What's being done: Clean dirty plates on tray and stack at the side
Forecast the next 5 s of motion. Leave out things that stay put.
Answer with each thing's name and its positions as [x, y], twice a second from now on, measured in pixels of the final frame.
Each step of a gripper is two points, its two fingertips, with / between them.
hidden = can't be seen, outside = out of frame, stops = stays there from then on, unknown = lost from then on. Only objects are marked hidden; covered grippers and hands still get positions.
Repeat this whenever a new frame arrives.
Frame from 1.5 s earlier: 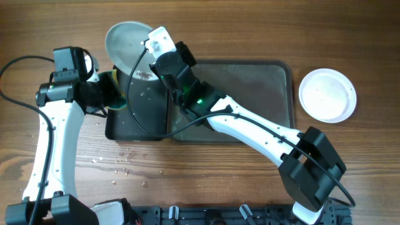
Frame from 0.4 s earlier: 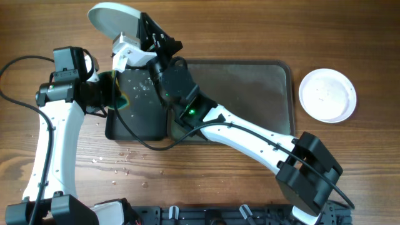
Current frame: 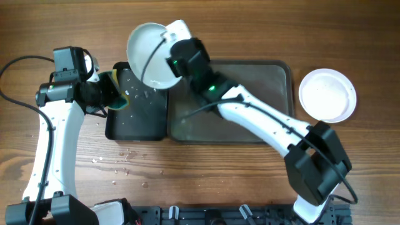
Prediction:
pale green plate: [155, 56] [220, 66] [284, 77] [324, 86] [328, 93] stops
green and yellow sponge: [113, 89] [113, 89] [113, 89] [113, 89] [119, 86] [130, 82] [135, 91] [134, 95] stops
robot's left gripper: [114, 94]/[114, 94] [114, 94]/[114, 94] [114, 94]/[114, 94] [113, 93]/[114, 93] [113, 92]/[114, 92] [130, 84]/[130, 84] [135, 96]/[135, 96] [128, 98]/[144, 94] [114, 62]/[143, 52] stops
robot's right gripper: [180, 42]/[180, 41] [236, 36]/[236, 36] [344, 81]/[344, 81] [350, 105]/[350, 105] [349, 112]/[352, 115] [324, 94]/[341, 109] [285, 82]/[306, 90] [280, 78]/[305, 88] [280, 78]/[305, 87] [280, 78]/[305, 87] [312, 53]/[347, 60]

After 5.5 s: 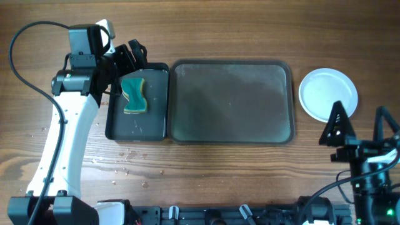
robot's left gripper: [115, 63]/[143, 52] [115, 63]/[143, 52] [115, 63]/[143, 52] [115, 63]/[143, 52] [115, 63]/[143, 52] [115, 63]/[143, 52] [94, 59]/[129, 48] [89, 134]/[125, 122] [90, 118]/[125, 112] [95, 111]/[127, 108] [98, 123]/[131, 118]
robot's right gripper: [337, 101]/[379, 106] [320, 110]/[360, 106] [289, 112]/[327, 106] [284, 117]/[319, 112] stops

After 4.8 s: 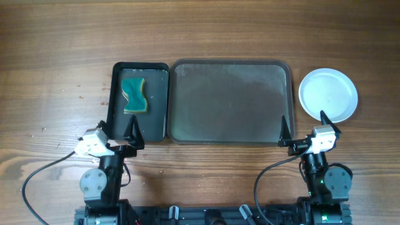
robot's left gripper: [103, 123]/[132, 116] [92, 124]/[127, 118] stops

